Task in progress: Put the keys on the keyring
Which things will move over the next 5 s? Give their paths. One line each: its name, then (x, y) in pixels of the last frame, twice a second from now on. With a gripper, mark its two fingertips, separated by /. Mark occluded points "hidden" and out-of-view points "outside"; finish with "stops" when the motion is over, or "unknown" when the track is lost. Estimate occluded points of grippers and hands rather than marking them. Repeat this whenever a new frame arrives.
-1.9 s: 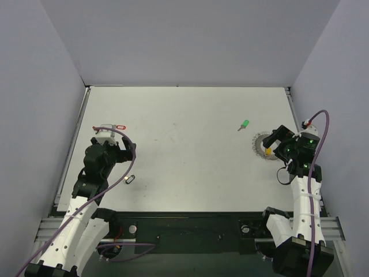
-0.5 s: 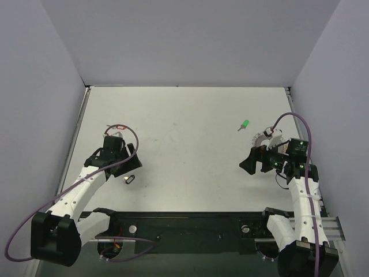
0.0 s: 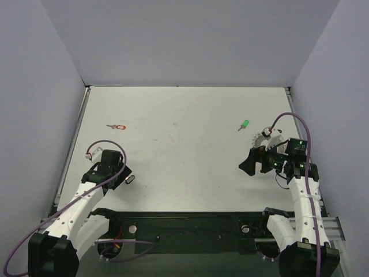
key with black tag: (129, 179) (130, 179) (130, 179) (129, 178) (132, 172) (170, 171) (197, 175) (207, 180) (206, 187) (213, 183) (215, 186)
robot's left gripper: (119, 181)/(128, 173) (118, 187)/(124, 180) (120, 187)/(124, 182) (123, 183)/(124, 181) (124, 179)/(124, 179) (166, 161)/(166, 161) (199, 168)/(199, 168) (210, 177)/(210, 177) (204, 180)/(204, 180) (214, 179)/(214, 179) (217, 182)/(217, 182)
robot's right gripper: (239, 166)/(255, 159) (240, 167)/(255, 159) (239, 167)/(254, 160) (239, 168)/(253, 160) (238, 169)/(252, 161) (231, 187)/(232, 165) (223, 183)/(222, 166) (222, 178)/(221, 164) (224, 181)/(224, 173) (221, 182)/(221, 175) (221, 185)/(220, 179)

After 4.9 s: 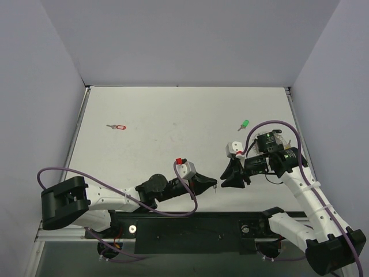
key with black tag: (215, 186) (217, 186) (218, 187) (218, 187) (218, 188) (220, 189) (226, 190) (231, 192) stops
robot's left gripper: (217, 181)/(217, 181) (219, 182)/(219, 182) (219, 182)/(219, 182) (219, 182)/(219, 182) (220, 181)/(221, 183) (209, 174)/(213, 184) (213, 181)/(218, 192) (223, 184)/(226, 193) (229, 184)/(231, 190) (232, 186)/(234, 190) (234, 188)/(234, 188)
robot's right gripper: (221, 185)/(220, 179) (221, 186)/(220, 181) (220, 185)/(220, 182) (220, 184)/(220, 183) (220, 185)/(220, 183) (226, 186)/(226, 185) (237, 189)/(236, 187) stops

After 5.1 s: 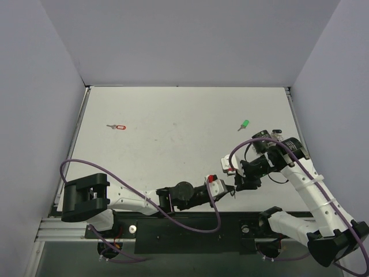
key with black tag: (234, 192) (225, 194) (227, 194) (227, 194) (227, 194) (227, 194) (226, 195) (230, 193) (231, 192) stops
robot's left gripper: (234, 188)/(234, 188) (225, 190)/(225, 190) (227, 190)/(227, 190) (227, 190)/(227, 190) (227, 190)/(227, 190) (227, 190)/(227, 190) (226, 189)/(227, 191) (218, 181)/(223, 192) (227, 185)/(229, 191) (230, 185)/(232, 190) (232, 187)/(233, 189)
robot's right gripper: (236, 190)/(235, 185) (235, 197)/(233, 182) (230, 190)/(229, 186) (228, 191)/(228, 188) (228, 191)/(227, 190) (227, 191)/(227, 189) (228, 191)/(228, 190) (232, 191)/(232, 189) (235, 189)/(235, 188) stops

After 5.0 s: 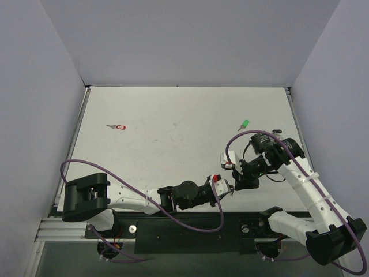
key with black tag: (232, 190) (232, 191) (226, 192) (223, 191) (223, 192) (225, 193) (225, 194) (230, 193) (236, 191) stops
robot's left gripper: (233, 187)/(233, 189) (233, 188)/(233, 188) (226, 189)/(226, 189) (222, 188)/(222, 188) (223, 189)/(223, 189) (225, 190)/(225, 190) (225, 190)/(225, 190) (218, 183)/(222, 192) (226, 183)/(230, 190) (232, 185)/(235, 191) (236, 188)/(237, 191)
robot's right gripper: (235, 190)/(235, 188) (236, 190)/(235, 189) (237, 192)/(236, 182) (234, 196)/(231, 184) (230, 193)/(229, 188) (229, 193)/(227, 188) (227, 192)/(227, 190) (232, 191)/(232, 190) (240, 189)/(240, 187) stops

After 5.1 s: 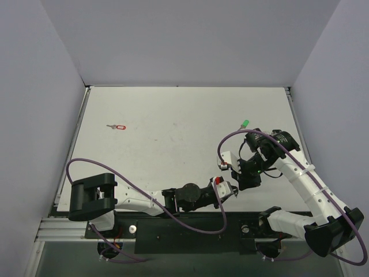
key with black tag: (236, 192) (236, 192) (237, 193) (237, 193) (231, 194) (228, 193) stops
robot's left gripper: (236, 188)/(237, 191) (237, 189)/(237, 189) (237, 189)/(238, 190) (238, 190)/(238, 190) (232, 191)/(232, 191) (227, 187)/(227, 187) (225, 189)/(225, 189) (225, 190)/(225, 190) stops
robot's right gripper: (240, 190)/(240, 188) (240, 191)/(240, 189) (241, 191)/(241, 190) (241, 192)/(241, 190) (241, 194)/(240, 184) (237, 199)/(233, 186) (232, 199)/(229, 190) (232, 197)/(229, 190) (233, 194)/(231, 187) (230, 191)/(229, 188) (228, 192)/(227, 190)

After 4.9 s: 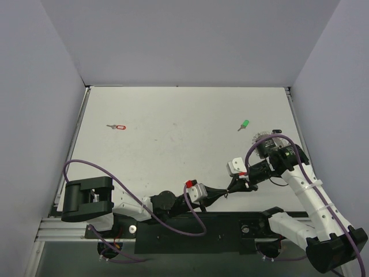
key with black tag: (226, 194) (228, 193) (235, 189) (236, 191) (235, 191) (234, 191) (233, 192) (232, 192) (228, 191) (224, 189) (224, 189)
robot's left gripper: (226, 191)/(226, 191) (221, 183)/(228, 197) (222, 182)/(228, 194) (233, 184)/(235, 190) (235, 185)/(237, 189) (238, 187)/(238, 188) (238, 187)/(238, 187) (233, 188)/(233, 188) (224, 185)/(224, 185) stops
robot's right gripper: (228, 192)/(227, 189) (232, 192)/(231, 190) (238, 188)/(238, 186) (240, 189)/(239, 188) (239, 189)/(239, 188) (240, 190)/(240, 188) (240, 190)/(240, 189) (239, 190)/(239, 182) (234, 191)/(232, 180) (229, 188)/(227, 183) (228, 187)/(227, 183)

